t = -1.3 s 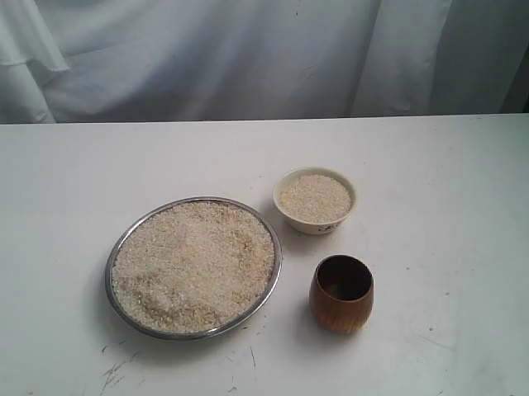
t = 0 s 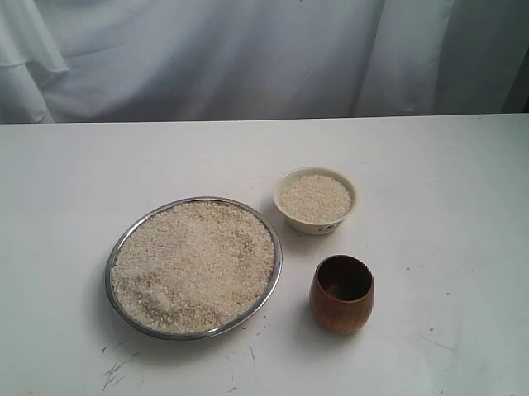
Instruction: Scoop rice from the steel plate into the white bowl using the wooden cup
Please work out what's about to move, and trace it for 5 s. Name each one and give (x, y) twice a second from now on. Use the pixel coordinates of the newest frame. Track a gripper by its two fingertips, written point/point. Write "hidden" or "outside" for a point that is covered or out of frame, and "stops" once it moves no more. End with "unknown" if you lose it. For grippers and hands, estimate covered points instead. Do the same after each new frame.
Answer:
robot's right gripper: outside outside outside (466, 129)/(466, 129) (430, 227)/(430, 227) (432, 262)/(432, 262) (404, 287)/(427, 273) (386, 278)/(444, 254) (384, 268)/(445, 252) (381, 251)/(442, 231) (376, 252)/(437, 210)

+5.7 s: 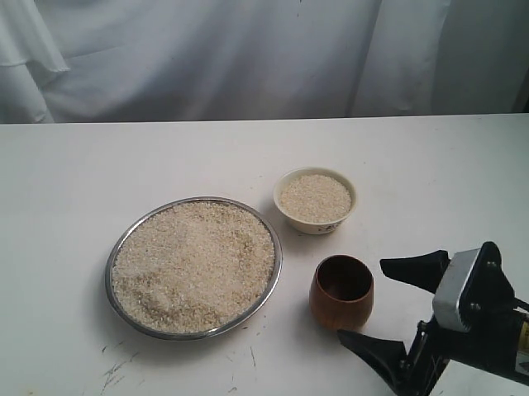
robot's right gripper: (345, 334)/(383, 268) (343, 336)/(379, 274) (350, 331)/(388, 273) (346, 338)/(379, 278) (339, 340)/(373, 283) (336, 339)/(369, 281) (335, 336)/(368, 279) (334, 329)/(368, 271) (336, 333)/(369, 275) (339, 337)/(370, 276) (332, 337)/(362, 280)

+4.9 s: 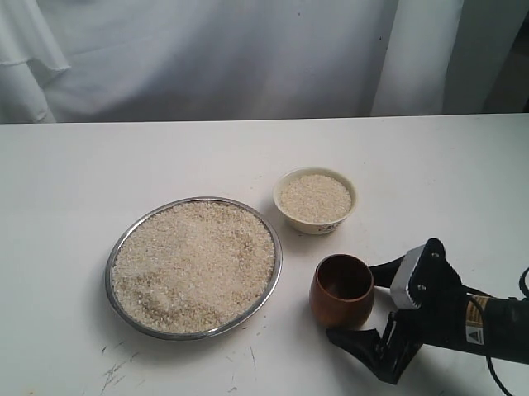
brown wooden cup: (341, 293) (341, 293) (341, 293) (345, 280) (347, 275) (347, 266) (348, 262) (348, 260) (346, 253) stops
robot's right gripper: (333, 334)/(363, 277) (329, 336)/(359, 278) (330, 335)/(360, 278) (326, 316)/(357, 262) (321, 307)/(352, 257) (318, 298)/(347, 250) (319, 292)/(345, 250) (318, 292)/(343, 248) (316, 280)/(341, 237) (315, 280)/(339, 238) (316, 281)/(339, 244)

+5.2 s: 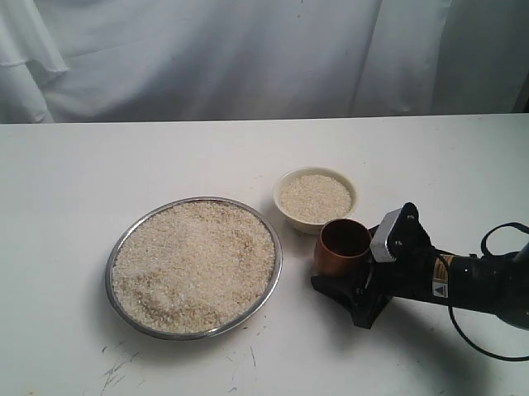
brown wooden cup: (343, 250) (343, 232) (338, 219) (315, 227) (296, 221) (296, 225) (272, 234) (260, 191) (250, 190) (231, 173) (234, 178)
robot's right gripper: (316, 281)/(338, 244) (314, 286)/(334, 248) (309, 245)/(332, 216) (288, 271)/(315, 233) (279, 264)/(308, 216) (277, 249)/(313, 209) (263, 279)/(302, 236) (254, 225)/(287, 174) (259, 207)/(261, 150) (247, 181)/(228, 130) (272, 177)/(241, 134)

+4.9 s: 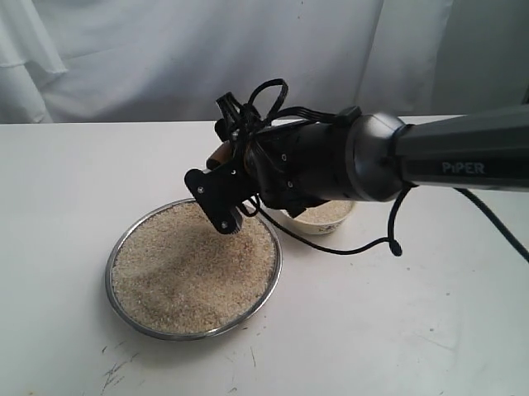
brown wooden cup: (235, 171) (229, 205) (237, 203) (238, 210) (241, 216) (226, 231) (216, 240) (207, 247) (199, 255) (197, 252) (197, 246)
robot's right gripper: (268, 175)/(239, 130) (264, 195)/(229, 155) (274, 204)/(239, 166) (275, 212)/(239, 176) (273, 218)/(235, 185) (258, 235)/(219, 202) (248, 248)/(210, 213) (241, 253)/(205, 216) (229, 259)/(200, 217) (215, 264)/(195, 217) (211, 265)/(201, 215)

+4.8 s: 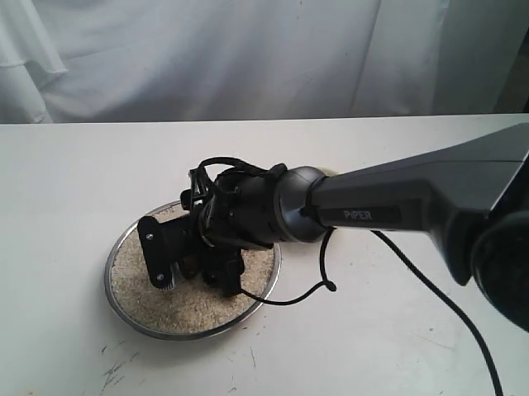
brown wooden cup: (197, 249) (197, 241) (198, 242) (203, 218) (227, 178) (287, 140) (334, 130) (337, 131) (334, 130) (327, 123) (322, 118)
robot's right gripper: (212, 265)/(198, 216) (203, 272)/(199, 221) (212, 271)/(213, 220) (211, 249)/(216, 197) (230, 214)/(238, 164) (291, 172)/(304, 127) (339, 164)/(351, 120) (348, 162)/(360, 116) (347, 160)/(357, 113) (333, 151)/(350, 105) (329, 151)/(347, 106)

